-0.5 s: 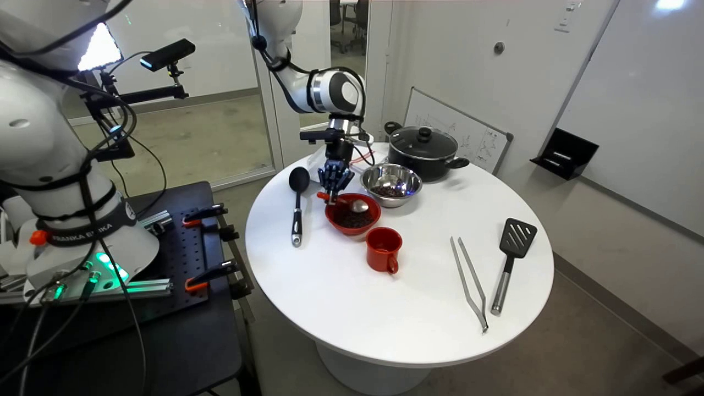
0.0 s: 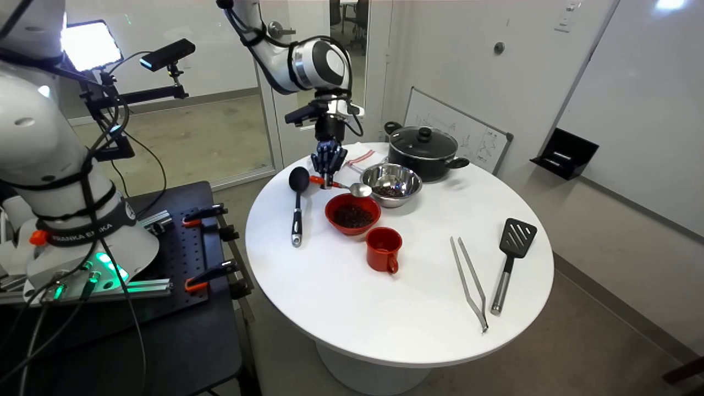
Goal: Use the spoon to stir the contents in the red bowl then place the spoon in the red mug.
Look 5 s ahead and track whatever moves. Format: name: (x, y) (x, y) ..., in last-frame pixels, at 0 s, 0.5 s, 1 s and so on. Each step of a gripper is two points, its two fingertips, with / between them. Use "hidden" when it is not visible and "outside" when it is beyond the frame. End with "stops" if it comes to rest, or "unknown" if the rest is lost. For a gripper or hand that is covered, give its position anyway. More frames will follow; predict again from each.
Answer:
spoon with orange handle: (342, 186) (344, 186) (346, 185) (349, 188) (355, 201) (349, 210) (351, 219) (364, 226) stops
gripper: (329, 189)/(326, 189) (327, 184)/(324, 185) (342, 177)/(340, 178) (340, 195)/(338, 196) (343, 208)/(340, 207) (333, 217)/(330, 215) (333, 222)/(330, 220) (347, 231)/(344, 229) stops

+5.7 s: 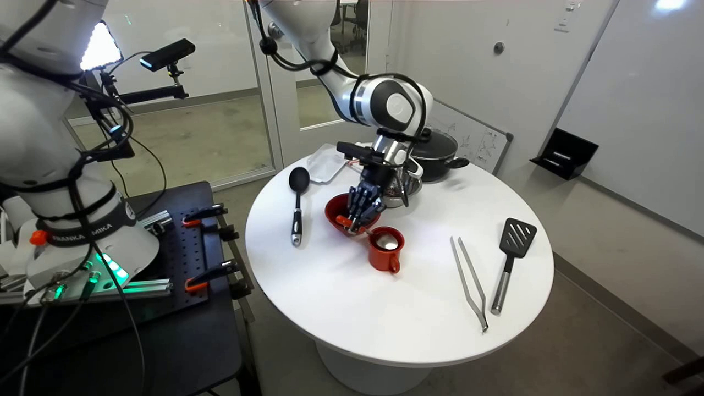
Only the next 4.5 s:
gripper: (352, 234)/(349, 232) (354, 238)/(351, 236) (356, 239)/(352, 236) (356, 237)/(355, 236) (357, 236)/(356, 235) (363, 234)/(351, 226) (373, 200)/(352, 194) (363, 151)/(343, 150) (344, 154)/(327, 146) (347, 143)/(326, 135)

